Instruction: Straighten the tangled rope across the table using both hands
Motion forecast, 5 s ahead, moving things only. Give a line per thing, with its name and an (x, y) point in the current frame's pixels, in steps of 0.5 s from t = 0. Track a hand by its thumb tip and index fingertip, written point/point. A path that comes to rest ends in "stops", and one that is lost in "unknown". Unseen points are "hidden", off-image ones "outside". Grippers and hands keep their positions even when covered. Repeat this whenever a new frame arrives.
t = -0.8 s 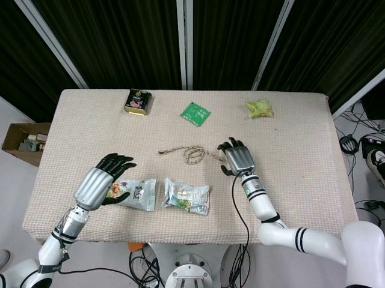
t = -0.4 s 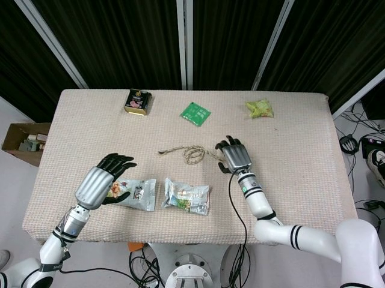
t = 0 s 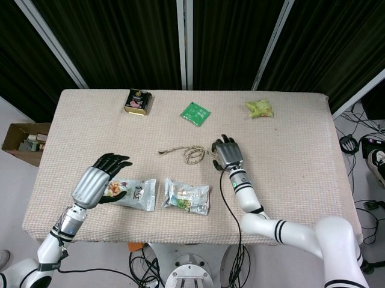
beige braided rope: (192, 154) (192, 154) (192, 153) (193, 153) (199, 152) (205, 151) (207, 151) (208, 151) (209, 151) (205, 148) (201, 147)
left hand: (126, 192)/(132, 163) (124, 192)/(130, 163) (124, 191)/(129, 163) (125, 189)/(130, 161) (149, 168)/(155, 148) (171, 158)/(175, 144) (173, 153)/(175, 145) (170, 150)/(171, 147) (164, 146)/(165, 143) (130, 143)/(131, 140) (103, 144)/(104, 141)
right hand: (214, 161)/(213, 151) (212, 159)/(211, 153) (213, 157)/(214, 153) (217, 154)/(217, 151) (235, 149)/(235, 146) (254, 144)/(255, 141) (259, 143)/(259, 140) (259, 143)/(260, 140) (264, 143)/(265, 140) (285, 144)/(286, 141) (300, 148)/(302, 145)

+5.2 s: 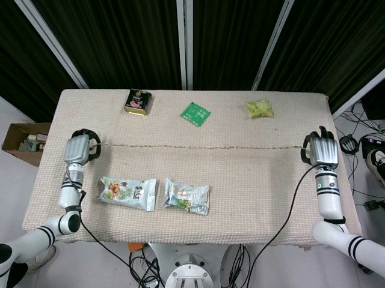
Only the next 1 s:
right hand: (303, 149)/(304, 147) (297, 154)/(299, 151) (298, 156)/(301, 141)

